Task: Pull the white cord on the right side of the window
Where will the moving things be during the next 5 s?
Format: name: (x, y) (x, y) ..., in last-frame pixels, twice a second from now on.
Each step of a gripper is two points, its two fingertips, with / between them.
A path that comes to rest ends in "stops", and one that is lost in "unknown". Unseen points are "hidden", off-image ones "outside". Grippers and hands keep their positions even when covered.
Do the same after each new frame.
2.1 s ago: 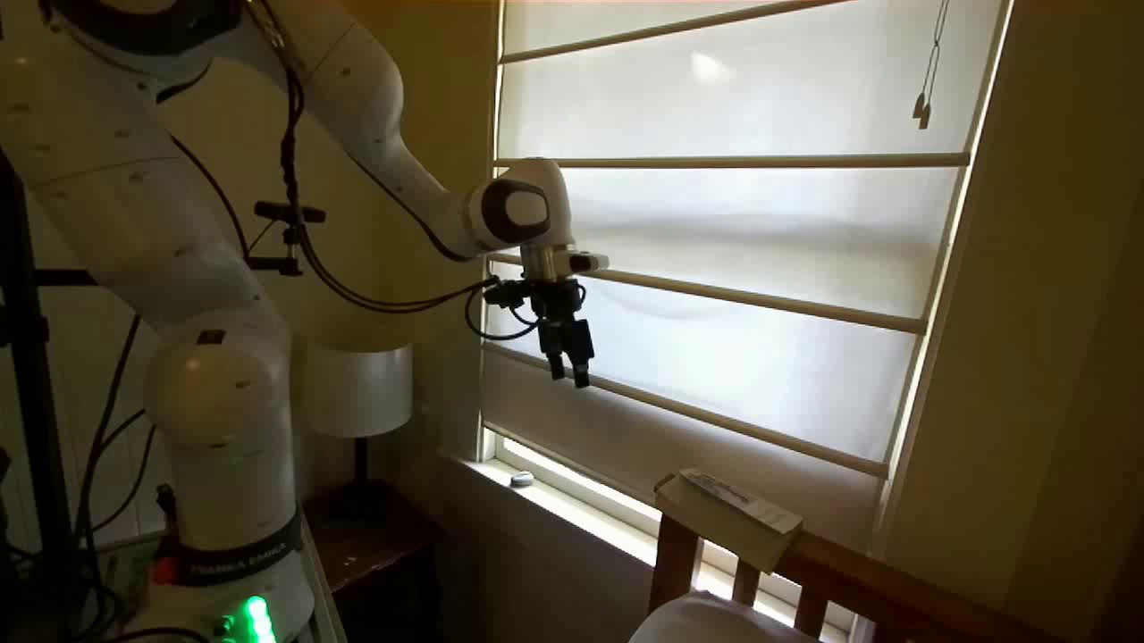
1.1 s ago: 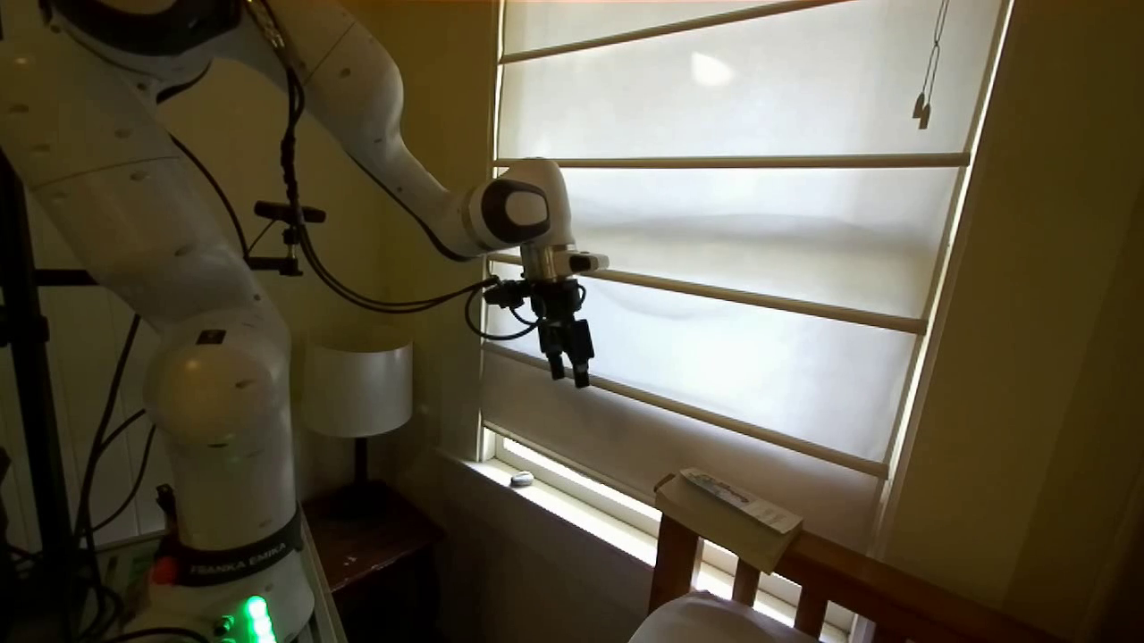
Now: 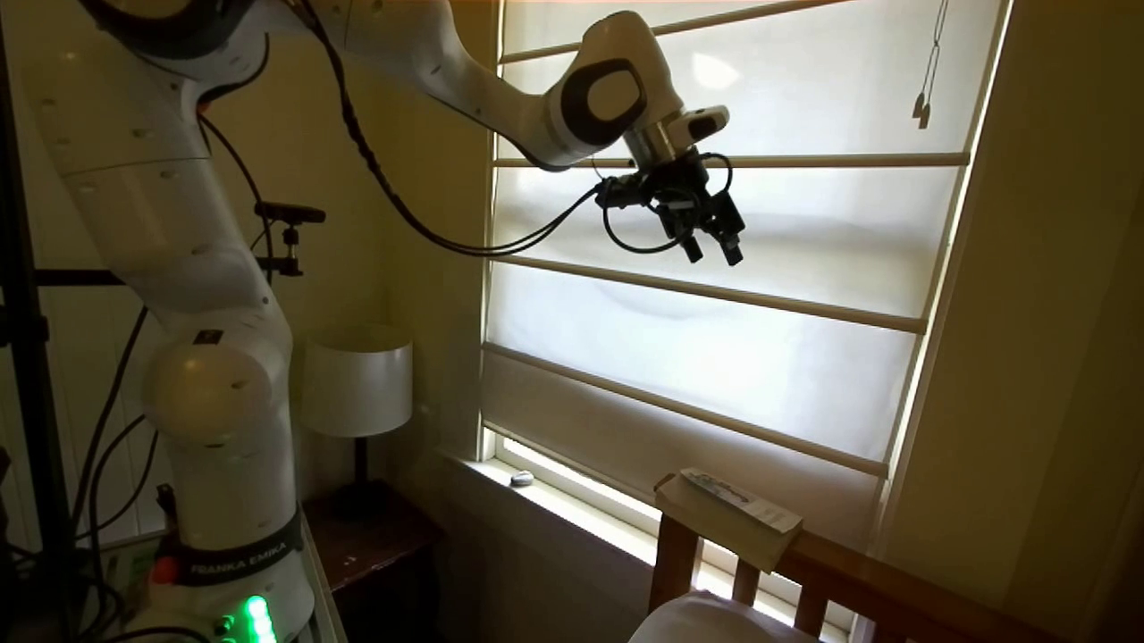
gripper: (738, 262)/(701, 260) (746, 248)/(712, 244) (767, 188)/(731, 185) (785, 145)/(742, 153) (785, 148)/(742, 156) (856, 65)/(803, 89) (894, 56)/(837, 84) (926, 61)/(864, 92) (964, 59)/(902, 91) (964, 67)/(902, 96) (977, 58)/(931, 76)

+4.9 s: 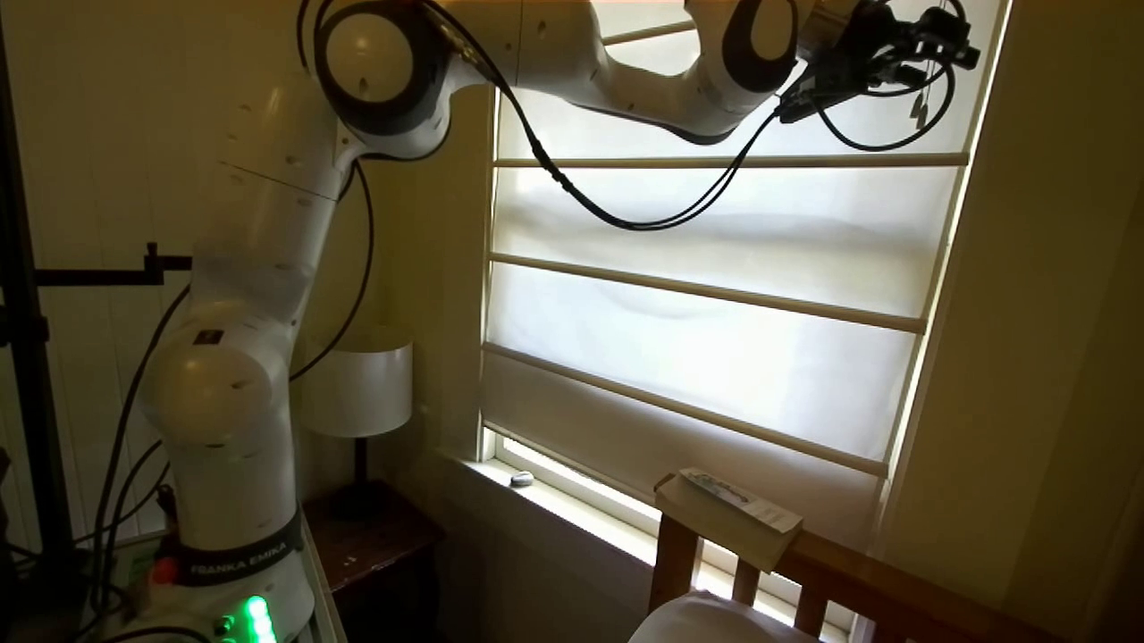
white pull cord: (933, 64) (948, 63) (940, 64) (936, 64) (934, 64) (938, 64) (946, 63) (952, 68) (957, 78) (972, 106) (961, 148)
gripper: (976, 57)/(926, 78) (962, 66)/(946, 72) (952, 71)/(943, 74) (947, 70)/(909, 80) (967, 63)/(913, 71) (992, 54)/(952, 60) (982, 60)/(972, 61) (984, 59)/(983, 59) (987, 96)/(986, 96) (1013, 129)/(1012, 129) (975, 267)/(974, 267)

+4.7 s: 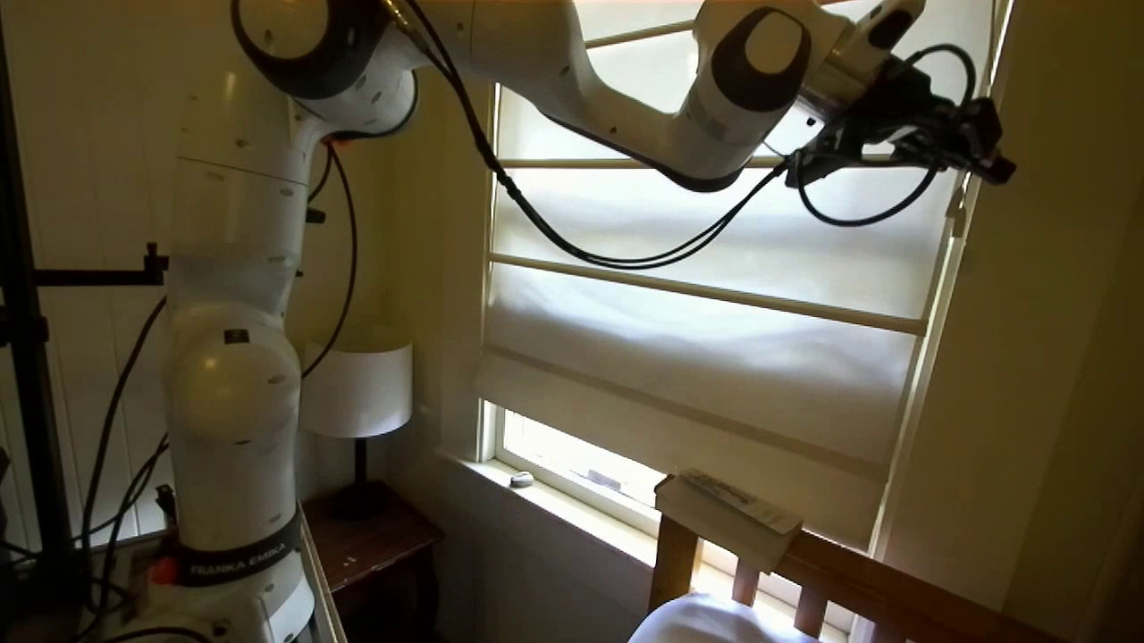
white pull cord: (978, 118) (952, 163) (948, 201) (949, 238) (949, 262) (948, 280) (947, 298) (966, 317) (970, 321) (958, 320) (944, 319)
white roman blind: (724, 230) (725, 216) (726, 209) (727, 204) (728, 197) (729, 190) (729, 183) (731, 172) (731, 164) (732, 158) (732, 153)
gripper: (1012, 170)/(1011, 170) (955, 307)/(954, 307) (945, 318)/(944, 318) (929, 406)/(928, 405) (980, 538)/(979, 538) (978, 532)/(977, 531) (928, 567)/(928, 566) outside outside outside outside

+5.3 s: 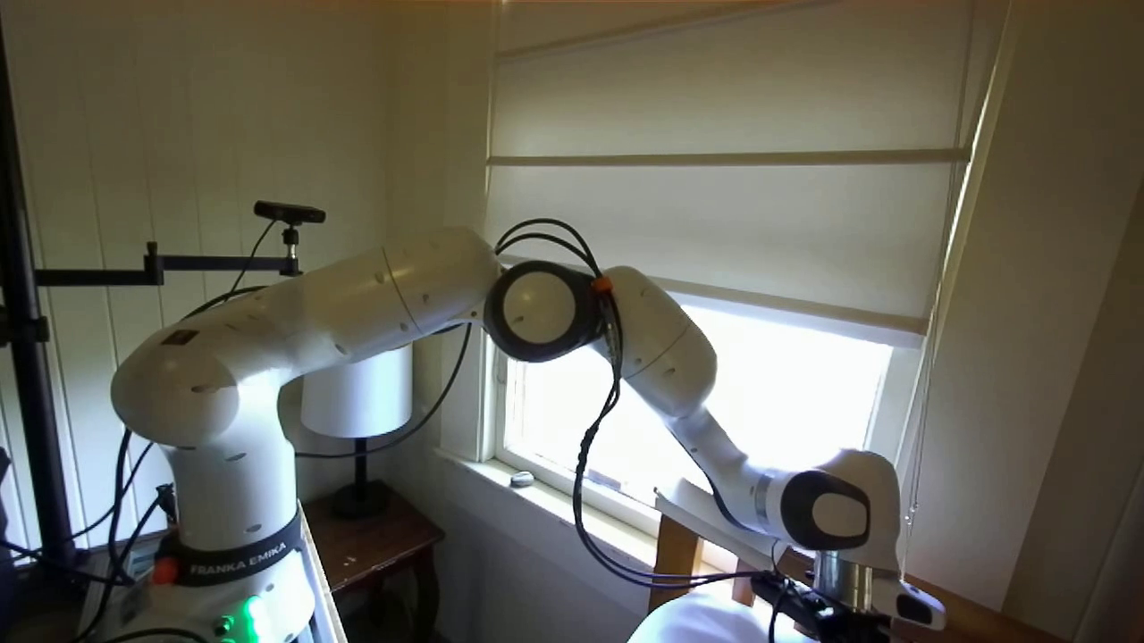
white pull cord: (937, 318) (911, 318) (885, 318) stops
gripper: outside outside outside outside outside (922, 590)/(845, 561) (912, 560)/(838, 536) (901, 464)/(835, 454) (900, 320)/(843, 319) (947, 275)/(884, 277) (911, 259)/(855, 261)

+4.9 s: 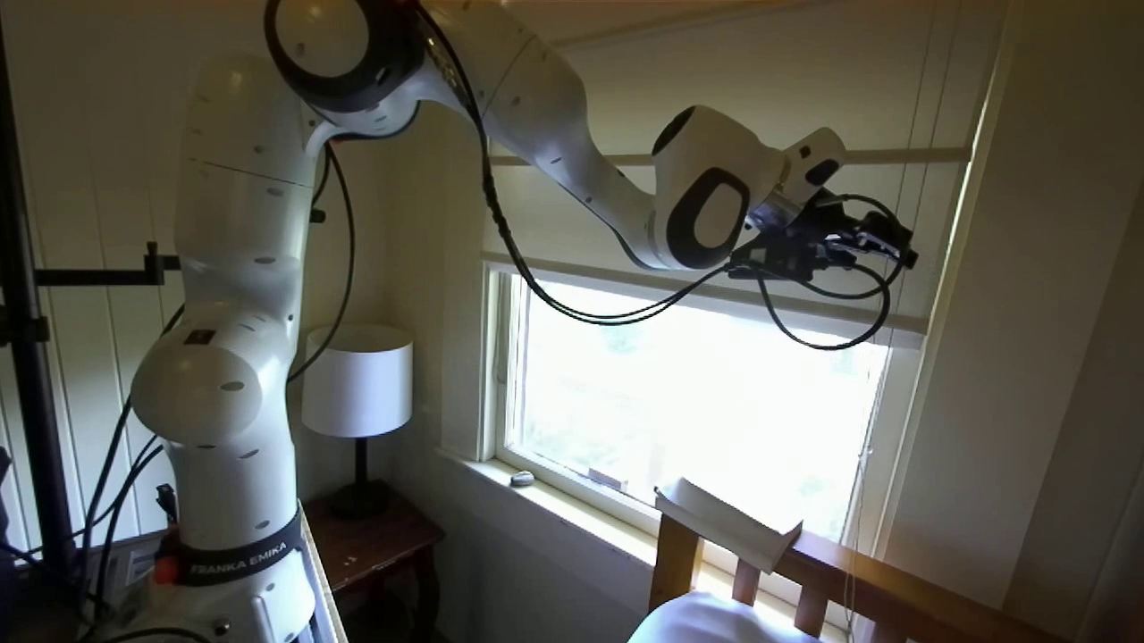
white pull cord: (885, 318) (889, 318) (894, 318) (897, 318) (893, 318) (888, 318) (878, 318) (870, 318) (890, 320) (909, 322) (917, 328)
gripper: (911, 262)/(855, 264) (927, 236)/(869, 241) (932, 243)/(888, 245) (941, 242)/(928, 243) (931, 234)/(930, 234) (937, 253)/(936, 252) (916, 252)/(916, 252) (914, 263)/(914, 262) (942, 309)/(942, 308) (937, 327)/(937, 326) (933, 341)/(933, 340)

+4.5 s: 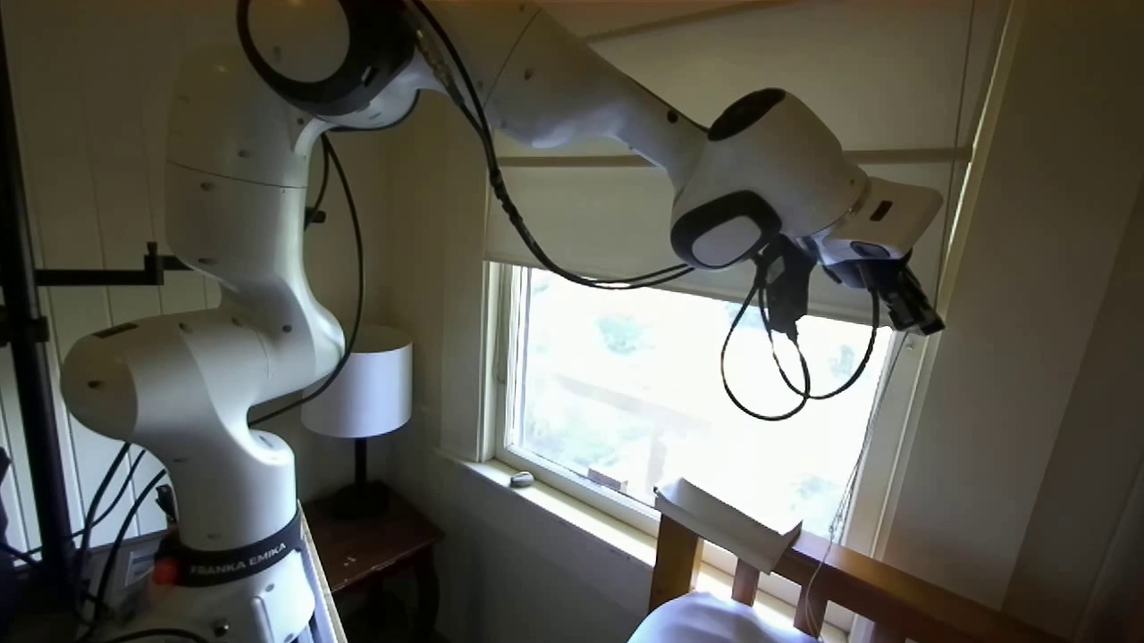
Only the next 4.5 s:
white pull cord: (908, 321) (916, 327) (924, 333) (935, 336) (935, 334) (900, 329) (873, 325) (889, 325) (867, 323) (851, 321)
gripper: (936, 329)/(936, 328) (932, 339)/(932, 338) (933, 373)/(932, 372) (964, 393)/(963, 392) (973, 396)/(973, 395) (895, 378)/(895, 378) (870, 378)/(870, 377) (888, 382)/(887, 381) (883, 378)/(883, 377) (833, 403)/(819, 390)

